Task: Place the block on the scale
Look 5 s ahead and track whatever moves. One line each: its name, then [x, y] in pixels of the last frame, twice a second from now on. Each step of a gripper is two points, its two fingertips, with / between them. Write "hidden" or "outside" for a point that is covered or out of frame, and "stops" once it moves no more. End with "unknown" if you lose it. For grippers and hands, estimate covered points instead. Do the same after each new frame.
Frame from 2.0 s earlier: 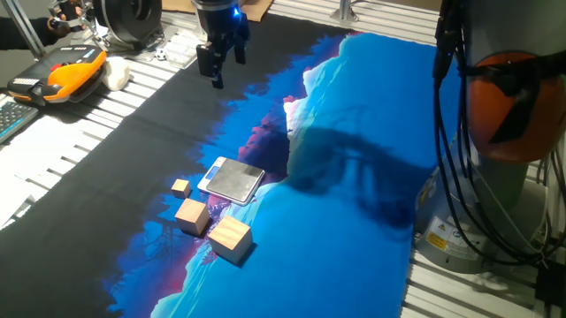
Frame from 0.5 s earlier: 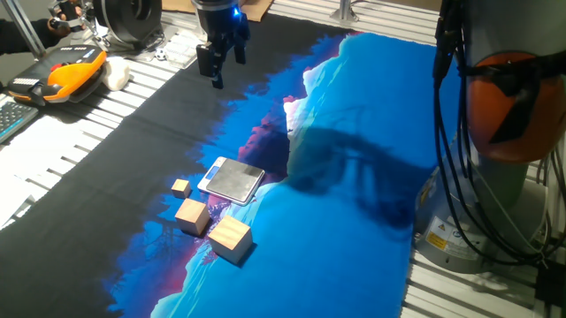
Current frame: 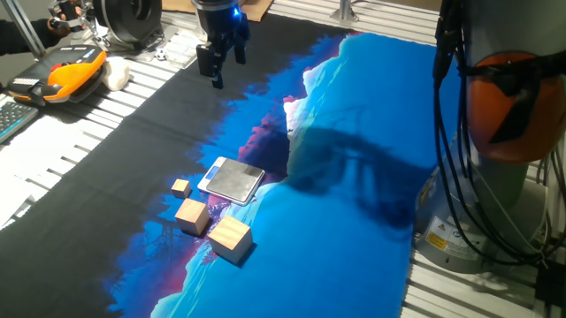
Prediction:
gripper: [219, 85]/[241, 62] [219, 85]/[241, 62] [220, 84]/[241, 68] [226, 82]/[236, 76] [231, 79]/[231, 79] [231, 78]/[231, 78] [231, 79]/[231, 79] [219, 80]/[219, 80] [214, 106]/[214, 106] [204, 128]/[204, 128] [189, 145]/[189, 145]

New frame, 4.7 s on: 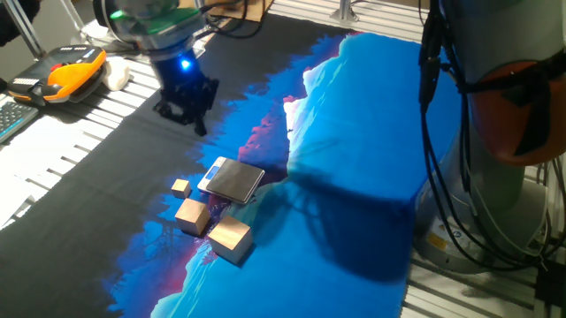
gripper: [200, 133]/[200, 133] [189, 145]/[189, 145] [189, 145]/[189, 145] [199, 166]/[199, 166] [206, 183]/[206, 183] [208, 189]/[208, 189] [209, 193]/[209, 193] [209, 193]/[209, 193] [209, 194]/[209, 194] [206, 202]/[211, 198] [203, 219]/[220, 201]

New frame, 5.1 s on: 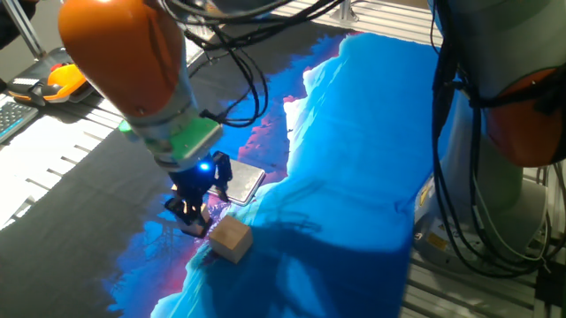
large wooden block: [231, 239] [231, 239] [231, 239] [229, 239] [227, 217] [221, 195] [220, 180] [227, 173] stops
gripper: [205, 223]/[225, 201] [208, 236]/[231, 211] [214, 242]/[236, 217] [216, 243]/[234, 222] [215, 223]/[231, 202] [207, 195]/[224, 175] [208, 181]/[224, 163] [217, 174]/[232, 156] stops

